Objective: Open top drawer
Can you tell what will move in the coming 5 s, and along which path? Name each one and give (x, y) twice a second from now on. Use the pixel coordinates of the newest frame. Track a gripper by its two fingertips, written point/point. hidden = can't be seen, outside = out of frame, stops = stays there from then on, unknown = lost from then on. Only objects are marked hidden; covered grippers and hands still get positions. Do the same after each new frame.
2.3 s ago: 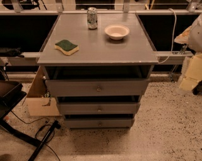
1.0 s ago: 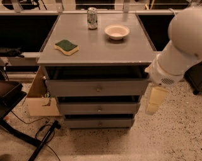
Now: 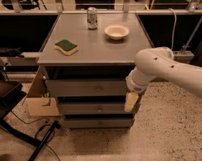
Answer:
gray wooden drawer: (98, 75) (98, 75) (98, 75) (98, 75) (98, 75) (98, 76) (98, 77) (97, 79) (97, 81) (97, 83) (97, 84)
robot gripper: (127, 111)/(126, 80) (122, 106)/(121, 78) (118, 103)/(117, 76) (116, 101)/(115, 79) (115, 97)/(114, 88) (117, 93)/(116, 88) (118, 91)/(118, 89) (119, 92)/(119, 90) (121, 95)/(120, 92) (122, 98)/(121, 95) (124, 100)/(123, 97)

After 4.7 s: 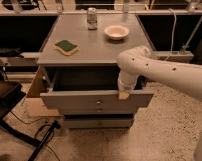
gray wooden drawer: (97, 83) (97, 85) (97, 86) (97, 88) (97, 91) (97, 94) (97, 96) stops
robot gripper: (122, 99)/(122, 96) (124, 101)/(123, 98) (126, 103)/(125, 101) (128, 106)/(127, 103) (130, 109)/(129, 106) (133, 113)/(132, 110) (135, 117)/(134, 114) (136, 118)/(134, 114) (136, 121)/(134, 112) (140, 131)/(135, 101) (142, 134)/(138, 103)

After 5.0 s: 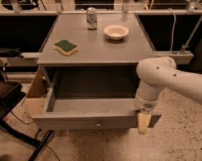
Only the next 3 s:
gray wooden drawer: (97, 97) (97, 101) (97, 104) (97, 107) stops
robot gripper: (142, 134)/(138, 103) (142, 134)/(139, 114) (143, 135)/(141, 125) (143, 135)/(142, 132) (143, 136)/(142, 132) (143, 136)/(142, 132) (145, 141)/(143, 126)

